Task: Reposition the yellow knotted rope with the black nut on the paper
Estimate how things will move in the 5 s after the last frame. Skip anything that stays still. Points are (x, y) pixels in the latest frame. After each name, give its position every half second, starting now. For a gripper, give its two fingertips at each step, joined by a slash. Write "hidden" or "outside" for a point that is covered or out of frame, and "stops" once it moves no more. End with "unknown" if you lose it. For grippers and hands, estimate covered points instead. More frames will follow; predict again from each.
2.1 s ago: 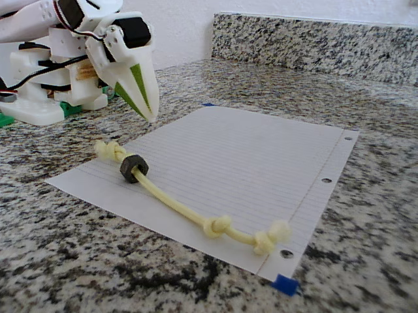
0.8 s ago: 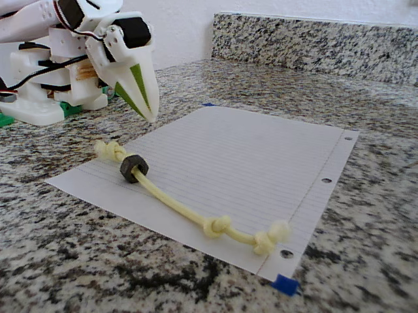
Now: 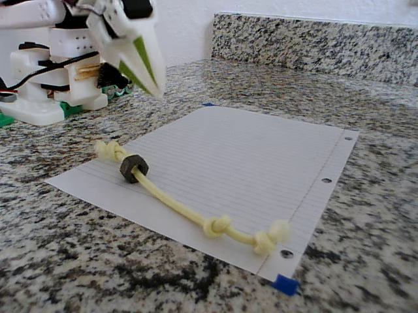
yellow knotted rope with black nut: (185, 205) (185, 205) (185, 205) (185, 205) (185, 205) (185, 205) (185, 205) (164, 211) (145, 200) (137, 175) (139, 157)
white gripper with green finger patches: (157, 97)/(162, 96) (155, 92)/(170, 84) (136, 102)/(155, 97) (108, 121)/(130, 118) (97, 136)/(121, 133) (99, 147)/(124, 143) (101, 157)/(128, 153) (102, 162)/(121, 157) (116, 136)/(130, 132) (139, 93)/(154, 90) (160, 69)/(174, 67)

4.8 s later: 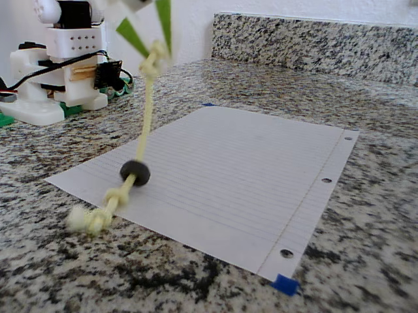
yellow knotted rope with black nut: (133, 160) (149, 152) (166, 143) (183, 134) (187, 137) (192, 140) (193, 142) stops
white gripper with green finger patches: (153, 67)/(168, 65) (170, 73)/(183, 70) (188, 79)/(199, 75) (206, 85)/(214, 80) (190, 98)/(213, 88) (175, 111)/(212, 96) (167, 128)/(209, 114) (166, 147)/(207, 138) (164, 166)/(204, 162) (167, 174)/(198, 168) (169, 181)/(192, 174)

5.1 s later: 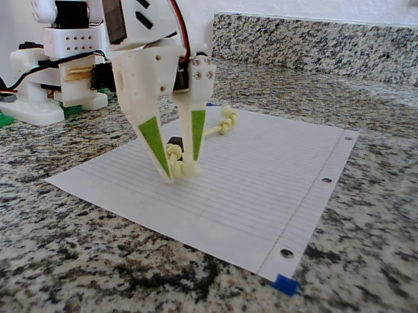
yellow knotted rope with black nut: (195, 142) (172, 137) (155, 129) (156, 112) (156, 95) (164, 93) (181, 113) (195, 124) (203, 122) (205, 123) (203, 126)
white gripper with green finger patches: (170, 183)/(191, 175) (135, 141)/(155, 133) (106, 107)/(126, 99) outside outside outside outside (210, 68)/(212, 64) (230, 76)/(227, 74) (236, 86)/(231, 84) (233, 97)/(228, 95)

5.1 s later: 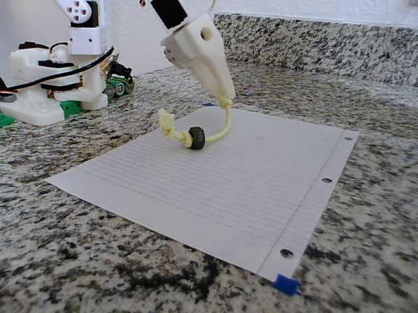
yellow knotted rope with black nut: (202, 127) (201, 128) (199, 130) (198, 131) (195, 132) (193, 132) (194, 132) (195, 132) (195, 132) (184, 136) (171, 141)
white gripper with green finger patches: (232, 99)/(227, 97) (213, 105)/(212, 103) (194, 112)/(196, 109) (175, 118)/(181, 115) (175, 120)/(182, 117) (173, 123)/(182, 120) (161, 131)/(180, 128) (150, 139)/(179, 137) (151, 142)/(181, 141) (139, 146)/(165, 146) (123, 151)/(143, 151)

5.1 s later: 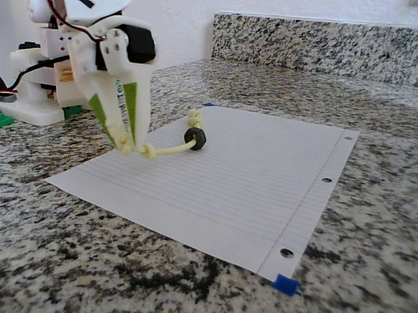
yellow knotted rope with black nut: (168, 142) (165, 147) (162, 153) (159, 158) stops
white gripper with green finger patches: (120, 152)/(138, 152) (127, 149)/(150, 146) (133, 145)/(161, 140) (141, 138)/(171, 131) (157, 112)/(176, 107) (172, 86)/(181, 83) (167, 93)/(173, 91) (156, 109)/(162, 107) (146, 125)/(151, 123) stops

